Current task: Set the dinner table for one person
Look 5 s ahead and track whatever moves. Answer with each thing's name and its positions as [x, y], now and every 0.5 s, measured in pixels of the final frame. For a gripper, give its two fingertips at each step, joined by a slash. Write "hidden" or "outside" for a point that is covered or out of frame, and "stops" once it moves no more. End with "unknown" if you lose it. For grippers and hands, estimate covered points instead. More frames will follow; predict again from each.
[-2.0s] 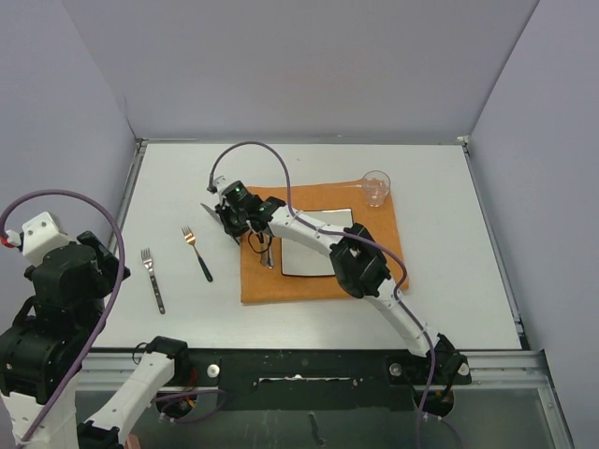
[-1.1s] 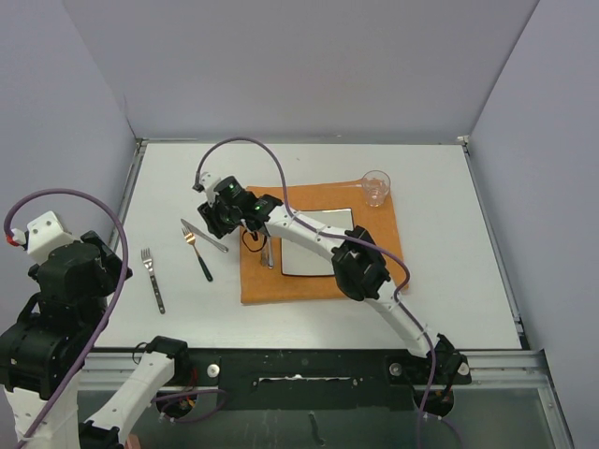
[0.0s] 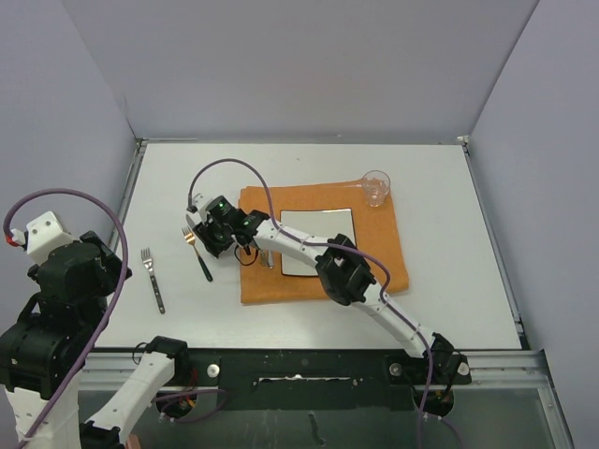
robot's right gripper: [208, 250]/[217, 241] [210, 253]/[218, 245] [211, 255]/[218, 247] [215, 257]/[217, 255] [216, 258]/[218, 256] [217, 264]/[226, 252] [212, 263]/[220, 253] [209, 256]/[211, 253] [208, 252]/[210, 250] [219, 244]/[220, 242] [219, 240]/[220, 238]

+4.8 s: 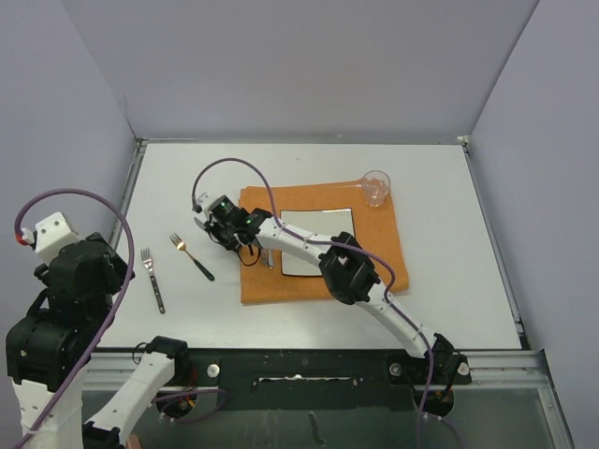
robot's left gripper: [91, 273]/[116, 258] [92, 274]/[117, 259] [92, 274]/[117, 259] [93, 274]/[117, 259] [90, 269]/[115, 254] [89, 268]/[113, 252] [88, 268]/[112, 252] [90, 270]/[115, 254] [96, 273]/[120, 258] [165, 243]/[187, 231] [211, 254]/[225, 240]
robot's right gripper: [222, 242]/[224, 240] [217, 240]/[218, 239] [207, 239]/[216, 227] [209, 248]/[218, 236] [213, 242]/[217, 237] [213, 238]/[214, 236] [214, 238]/[216, 236] [214, 238]/[216, 237] [212, 241]/[221, 231] [282, 160]/[302, 149] [321, 196]/[342, 185]

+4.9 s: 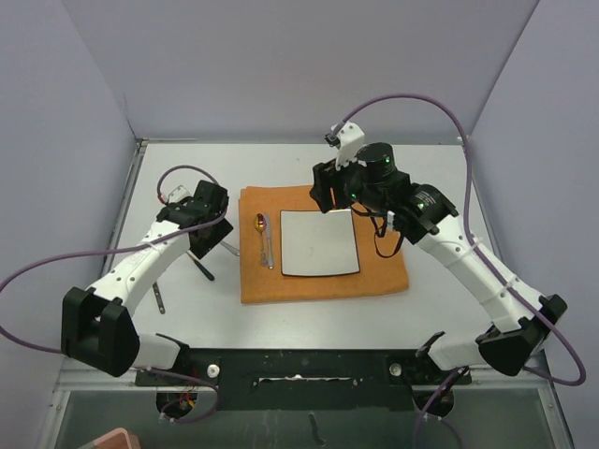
robot's left gripper: [207, 249]/[223, 235] [219, 260]/[231, 245] [215, 243]/[224, 228] [216, 246]/[224, 232] [216, 246]/[224, 233] [216, 241]/[221, 232] [216, 238]/[221, 232] [210, 247]/[216, 242] [213, 250]/[219, 245] [218, 247]/[219, 245] [218, 244]/[219, 243]
robot's right gripper: [312, 191]/[332, 180] [345, 208]/[367, 196] [350, 214]/[371, 202] [346, 211]/[367, 198] [345, 208]/[366, 195] [345, 204]/[367, 191] [340, 196]/[362, 184] [336, 185]/[359, 172] [337, 184]/[359, 172] [334, 186]/[356, 174] [334, 190]/[356, 178]

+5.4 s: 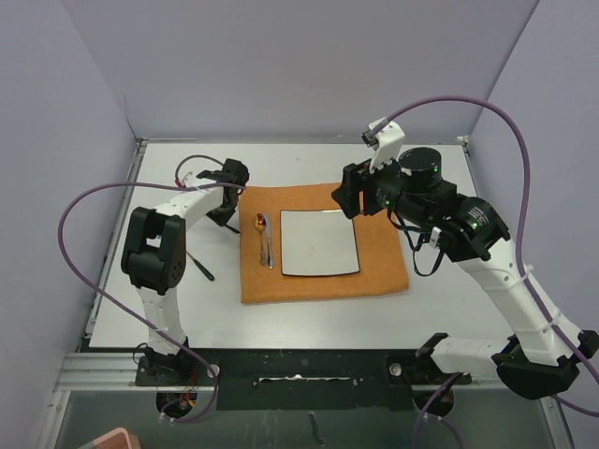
silver table knife: [217, 219] [230, 193] [273, 182] [300, 193] [329, 206] stops
robot's left gripper: [219, 223]/[220, 222] [227, 199]/[229, 198] [272, 186]/[274, 186] [327, 186]/[329, 186] [334, 198]/[335, 198] [229, 175]/[238, 173] [218, 196]/[230, 193] [230, 236]/[241, 233] [232, 249]/[241, 245] [239, 246]/[248, 242] [242, 244]/[243, 244]
robot's right gripper: [333, 193]/[355, 181] [331, 189]/[353, 178] [336, 179]/[359, 169] [365, 166]/[391, 156] [363, 175]/[390, 165] [365, 189]/[395, 181] [339, 212]/[364, 203] [337, 206]/[364, 197] [343, 204]/[370, 195] [346, 201]/[373, 193] [343, 195]/[370, 187]

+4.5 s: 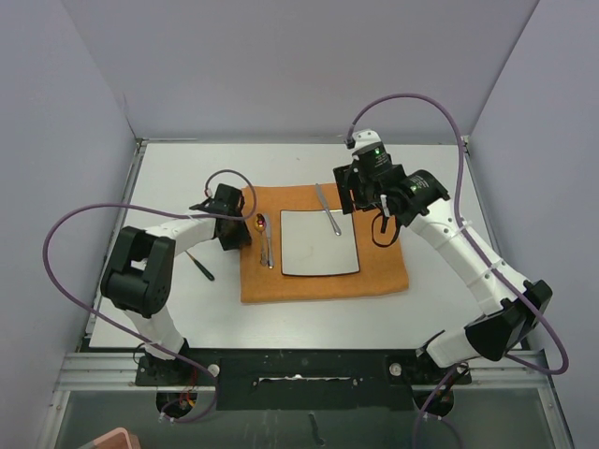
silver table knife: [328, 210] [326, 210] [310, 211] [296, 215] stops
orange placemat: [321, 242] [318, 242] [303, 243] [290, 244] stops
square white plate: [319, 243] [316, 243] [300, 243] [287, 244] stops
gold spoon: [261, 239] [258, 238] [244, 238] [232, 240] stops
silver butter knife: [269, 241] [266, 240] [251, 240] [239, 241] stops
clear drinking glass: hidden [373, 189] hidden hidden [343, 189] stops
robot's left gripper: [239, 246]/[247, 242] [241, 244]/[243, 244] [222, 235]/[223, 235] [210, 238]/[212, 238] [207, 219]/[215, 217] [207, 224]/[216, 223] [201, 239]/[210, 237] [198, 241]/[207, 239] stops
robot's right gripper: [346, 201]/[373, 193] [343, 195]/[370, 187] [332, 195]/[357, 188] [317, 210]/[339, 203] [287, 219]/[306, 211] [270, 222]/[288, 213] [275, 207]/[293, 198] [282, 209]/[297, 202] [283, 210]/[296, 204] [284, 209]/[288, 207] [287, 209]/[291, 207]

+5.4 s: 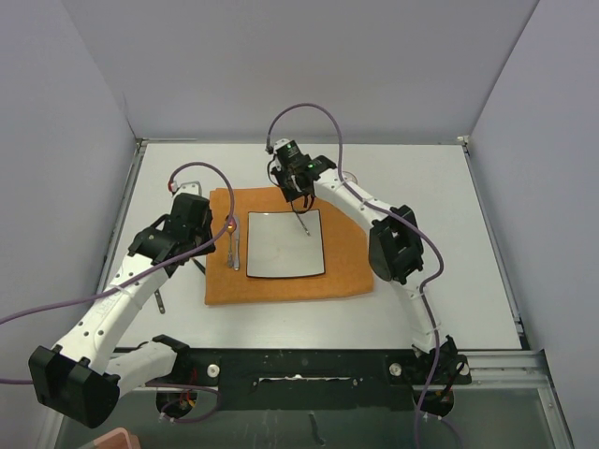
silver table knife: [296, 211] [289, 216] [289, 217] [289, 217] [289, 217] [290, 217] [293, 218] [303, 219] [317, 211] [341, 223] [348, 238]
robot's right gripper: [288, 196]/[291, 195] [289, 184]/[296, 180] [282, 217]/[292, 212] [276, 215]/[286, 209] [280, 221]/[290, 215] [286, 223]/[294, 218] [293, 223]/[295, 222] [303, 228]/[305, 226] [312, 211]/[315, 209] [344, 222]/[347, 221] [351, 239]/[354, 238]

